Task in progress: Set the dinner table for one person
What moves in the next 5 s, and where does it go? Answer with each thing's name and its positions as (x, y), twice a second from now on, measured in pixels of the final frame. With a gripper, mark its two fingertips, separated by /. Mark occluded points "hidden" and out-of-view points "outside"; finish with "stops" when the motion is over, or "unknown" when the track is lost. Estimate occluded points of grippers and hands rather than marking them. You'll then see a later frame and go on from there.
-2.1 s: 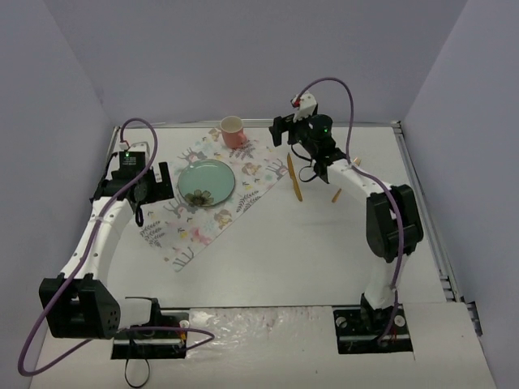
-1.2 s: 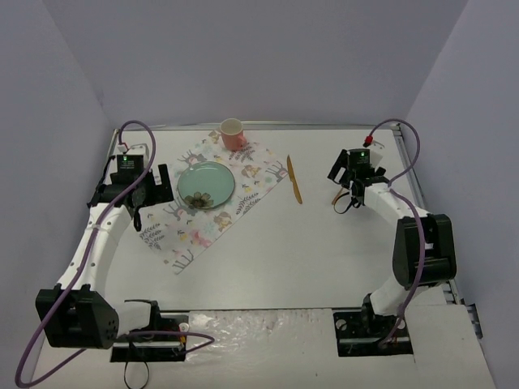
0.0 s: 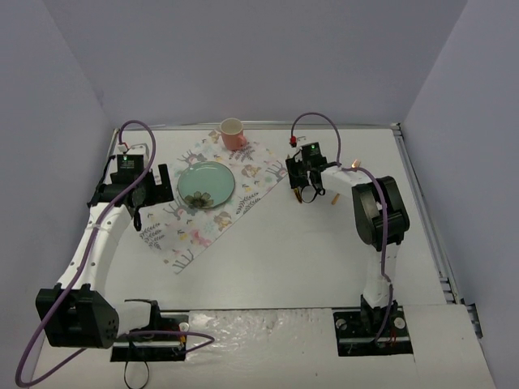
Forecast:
gold knife: (294, 179) (295, 179) (294, 177) (283, 174) (263, 170) (248, 167) (253, 171) (255, 170) (251, 163) (250, 167) (251, 169)
robot's right gripper: (291, 183)/(300, 180) (293, 182)/(295, 182) (303, 183)/(304, 183) (280, 170)/(281, 170) (255, 168)/(256, 167) (249, 171)/(250, 171) (253, 174)/(254, 173) (256, 172)/(257, 171) (252, 166)/(253, 165) (252, 171)/(253, 171) (252, 172)/(253, 171)

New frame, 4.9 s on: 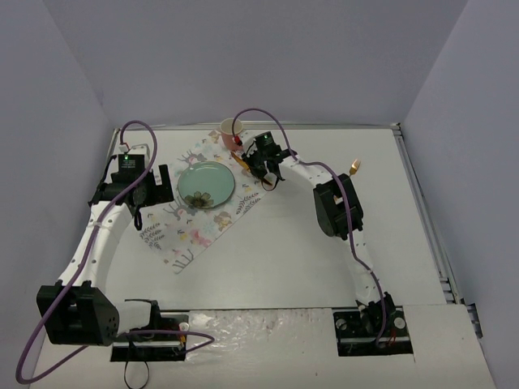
gold fork: (346, 180) (346, 180) (346, 180) (346, 180) (346, 180) (340, 182) (325, 187) (277, 193) (252, 207) stops
robot's left gripper: (139, 201)/(168, 196) (139, 201)/(168, 196) (139, 201)/(168, 196) (139, 201)/(168, 196) (139, 201)/(169, 196) (139, 201)/(169, 196) (147, 201)/(176, 197) (173, 196)/(199, 192) (206, 183)/(228, 179) (226, 182)/(243, 179) (234, 179)/(240, 178)
robot's right gripper: (252, 171)/(252, 171) (252, 173)/(255, 169) (291, 154)/(314, 150) (336, 176)/(354, 182) (343, 177)/(350, 180) (347, 177)/(347, 177) (325, 181)/(325, 181) (271, 189)/(271, 189) (246, 202)/(246, 202) stops

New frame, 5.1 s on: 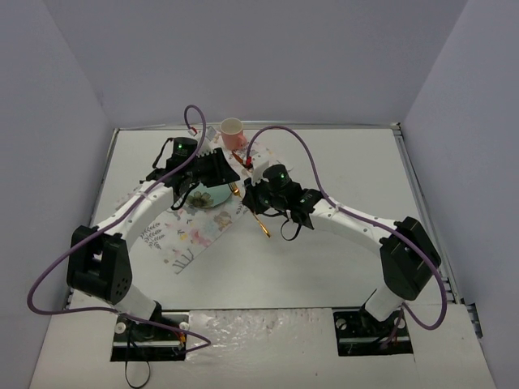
gold fork: (248, 207) (248, 207) (227, 214) (179, 210) (175, 224) (173, 227) (173, 230) stops
robot's left gripper: (235, 179)/(240, 178) (236, 178)/(236, 178) (211, 182)/(211, 182) (161, 185)/(161, 185) (163, 195)/(163, 195) (159, 200)/(159, 200) (155, 202)/(157, 203) (153, 205)/(157, 205) (151, 206)/(156, 206) (113, 186)/(139, 180) (95, 182)/(131, 175)
robot's right gripper: (243, 203)/(243, 203) (242, 202)/(242, 202) (236, 209)/(253, 198) (268, 208)/(288, 198) (269, 212)/(290, 201) (269, 212)/(291, 201) (269, 212)/(290, 201) (269, 213)/(290, 202) (269, 213)/(290, 202) (287, 202)/(313, 194) (341, 178)/(376, 180)

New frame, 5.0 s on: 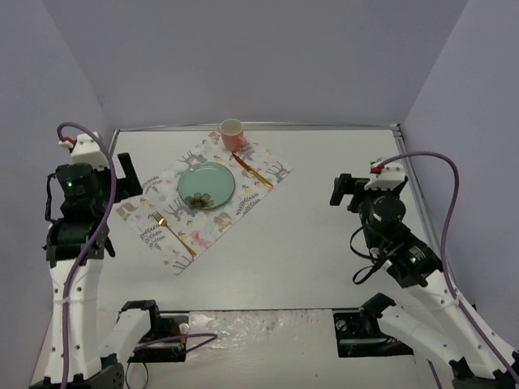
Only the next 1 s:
robot's left gripper: (96, 181)/(132, 174) (64, 207)/(105, 194) (67, 217)/(107, 203)
robot's right gripper: (337, 178)/(371, 180) (375, 176)/(414, 183) (383, 176)/(421, 185)

